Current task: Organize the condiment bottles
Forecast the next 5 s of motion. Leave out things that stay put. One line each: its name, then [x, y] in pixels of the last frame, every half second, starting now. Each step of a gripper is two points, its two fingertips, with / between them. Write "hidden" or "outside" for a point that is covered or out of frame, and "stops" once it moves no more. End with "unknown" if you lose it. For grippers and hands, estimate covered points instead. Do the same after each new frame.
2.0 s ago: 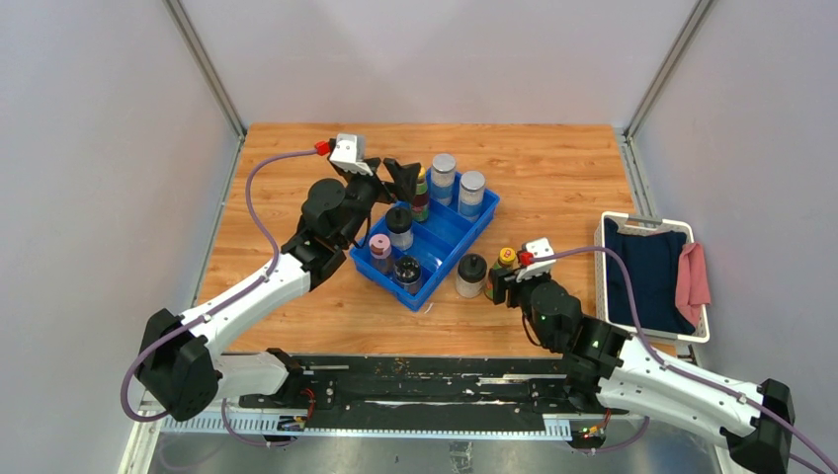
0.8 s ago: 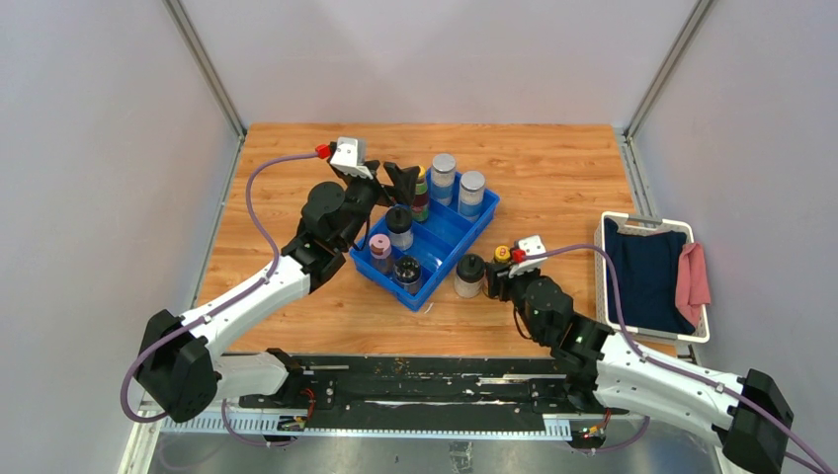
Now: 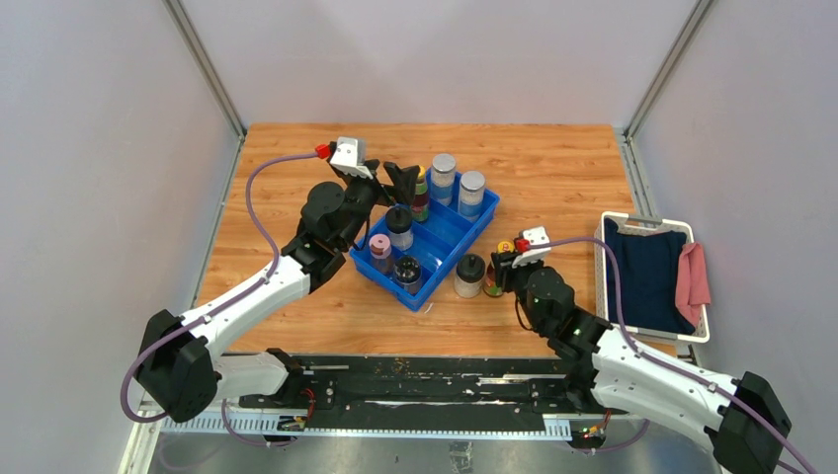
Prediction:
yellow-capped sauce bottle: [499, 271] [501, 270] [497, 250] [486, 225] [471, 201] [451, 197] [441, 198] [442, 206] [445, 213] stops
robot's left gripper: [380, 160]/[418, 165] [380, 160]/[418, 165] [380, 159]/[418, 164] [377, 157]/[415, 161] [362, 136]/[404, 139] [342, 124]/[385, 123] [337, 120]/[379, 119] [337, 121]/[379, 119] [339, 126]/[380, 124] stops
robot's right gripper: [496, 251]/[508, 248] [497, 250]/[510, 246] [495, 233]/[508, 229] [490, 204]/[503, 200] [462, 178]/[474, 174] [438, 173]/[450, 168] [429, 174]/[440, 169] [432, 186]/[442, 181] [436, 197]/[447, 192] [441, 199]/[452, 195] [437, 190]/[459, 182]

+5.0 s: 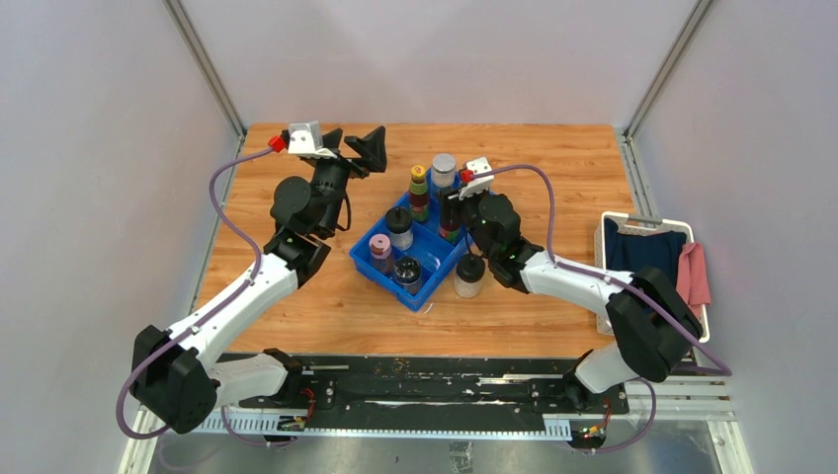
robot's left gripper: [342, 128]/[381, 125] [344, 130]/[383, 128] [347, 139]/[386, 138] [347, 145]/[385, 144] [349, 148]/[387, 148] stops
robot's right gripper: [437, 190]/[459, 182] [443, 179]/[468, 170] [466, 196]/[500, 184] [466, 250]/[497, 234] [461, 266]/[492, 250] [452, 258]/[490, 243] [453, 264]/[491, 252] [459, 261]/[497, 252] [455, 263]/[492, 254] [455, 264]/[490, 256] [460, 263]/[484, 258]

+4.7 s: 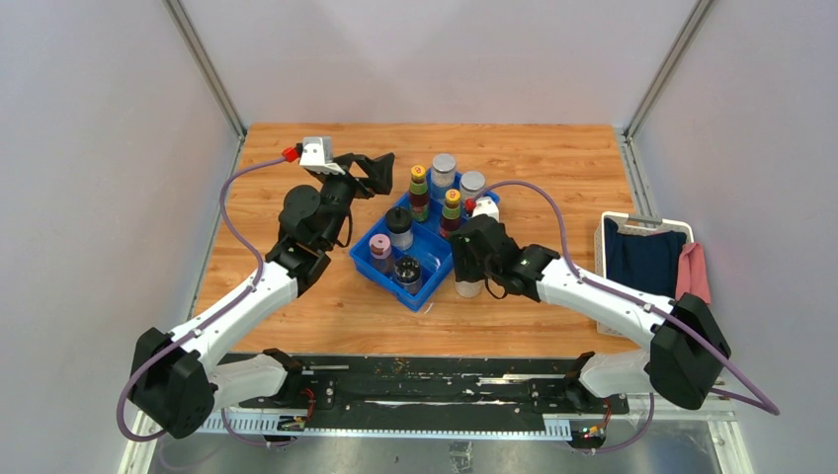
black-lidded white shaker jar: [470, 275] [468, 268] [467, 261] [462, 251] [447, 245] [430, 237] [427, 241] stops
robot's left gripper: [354, 153]/[391, 152] [354, 153]/[391, 152] [354, 153]/[391, 153] [351, 144]/[388, 144] [347, 141]/[386, 140] [338, 134]/[379, 134] stops
robot's right gripper: [458, 264]/[486, 258] [460, 264]/[484, 258] [459, 253]/[483, 246] [453, 239]/[477, 231] [436, 236]/[459, 226] [417, 228]/[439, 217] [413, 234]/[434, 222] [412, 237]/[433, 226] [413, 241]/[433, 230] [408, 242]/[436, 226] [407, 235]/[436, 218]

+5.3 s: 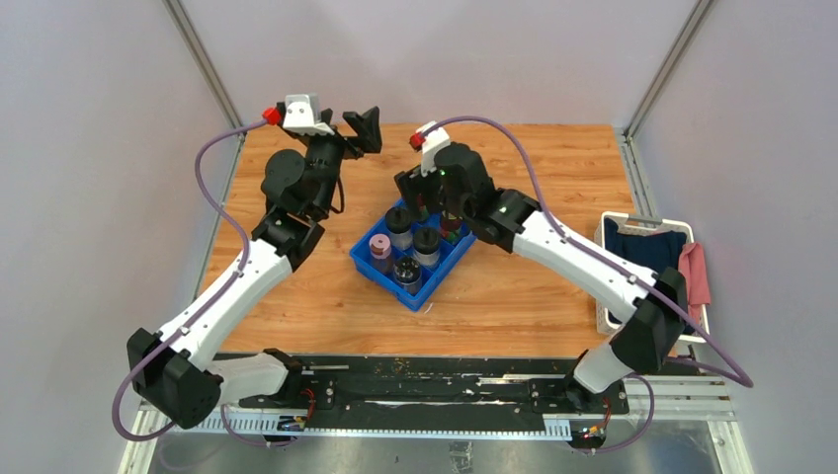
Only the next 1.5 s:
robot's left gripper: [332, 108]/[376, 106] [322, 97]/[366, 96] [320, 139]/[358, 138] [321, 142]/[358, 141]
robot's right gripper: [405, 196]/[437, 177] [498, 140]/[542, 130] [523, 152]/[562, 146] [512, 159]/[548, 154]

